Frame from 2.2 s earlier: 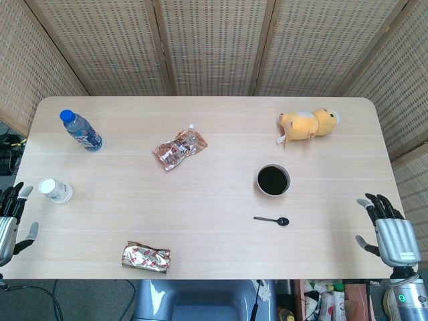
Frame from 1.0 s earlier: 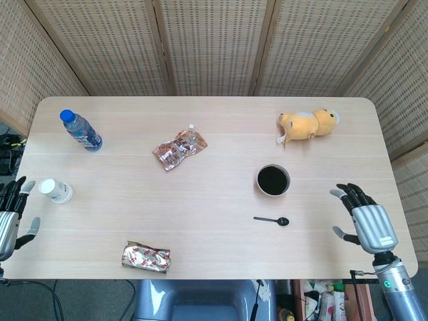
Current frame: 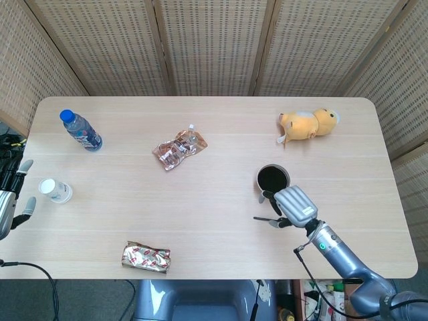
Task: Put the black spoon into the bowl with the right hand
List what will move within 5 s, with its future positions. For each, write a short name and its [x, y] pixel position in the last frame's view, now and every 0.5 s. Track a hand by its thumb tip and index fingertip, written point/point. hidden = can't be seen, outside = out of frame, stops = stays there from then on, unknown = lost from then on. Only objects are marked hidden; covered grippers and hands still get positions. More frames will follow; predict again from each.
left robot hand: [33, 198]/[31, 160] [35, 195]/[33, 159] [36, 196]/[35, 159] [38, 197]/[37, 160] [40, 198]/[41, 162] [42, 199]/[43, 162] [43, 200]/[43, 163] [43, 201]/[43, 164] [40, 201]/[40, 164] [37, 203]/[36, 166] [35, 205]/[34, 168]
right robot hand: [270, 222]/[260, 202] [264, 222]/[256, 207] [262, 221]/[256, 210] [267, 223]/[261, 211] [277, 227]/[267, 213] [285, 228]/[276, 213] [288, 226]/[279, 212] [290, 224]/[282, 211] [283, 230]/[274, 218] [278, 237]/[270, 226] [275, 238]/[268, 230]

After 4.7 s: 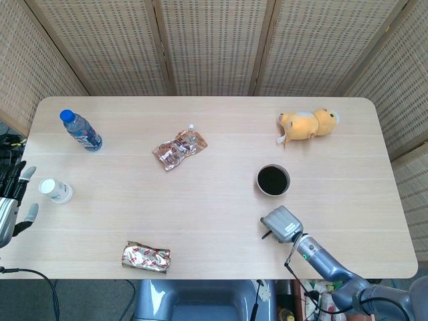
black spoon: [276, 227] [276, 227] [276, 227] [275, 225] [274, 223] [269, 216] [265, 198] [266, 188] [270, 184] [268, 179] [267, 185]
right robot hand: [276, 239]/[269, 229] [274, 238]/[268, 230] [273, 237]/[267, 230] [272, 235]/[268, 229] [271, 233]/[267, 228] [264, 225]/[260, 221] [258, 205]/[255, 200] [257, 193]/[254, 188] [261, 189]/[257, 184] [259, 182]/[256, 177] [257, 190]/[255, 185]

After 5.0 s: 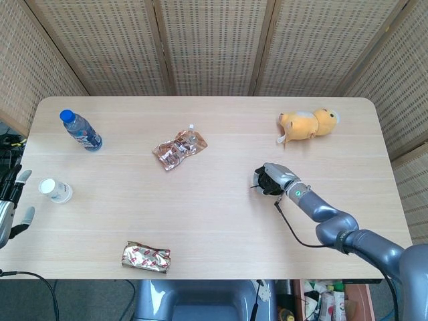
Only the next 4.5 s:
left robot hand: [32, 207]/[31, 171] [30, 208]/[28, 171] [31, 208]/[29, 172] [32, 208]/[30, 172] [29, 209]/[27, 172] [26, 210]/[23, 173] [22, 210]/[17, 173] [21, 211]/[14, 174] [26, 220]/[20, 184] [31, 228]/[26, 192]
right robot hand: [257, 190]/[255, 185] [259, 181]/[257, 176] [256, 189]/[253, 183] [263, 185]/[261, 181] [260, 186]/[256, 181] [261, 184]/[256, 172] [275, 180]/[272, 163] [300, 184]/[299, 162] [320, 198]/[320, 172] [336, 214]/[338, 186]

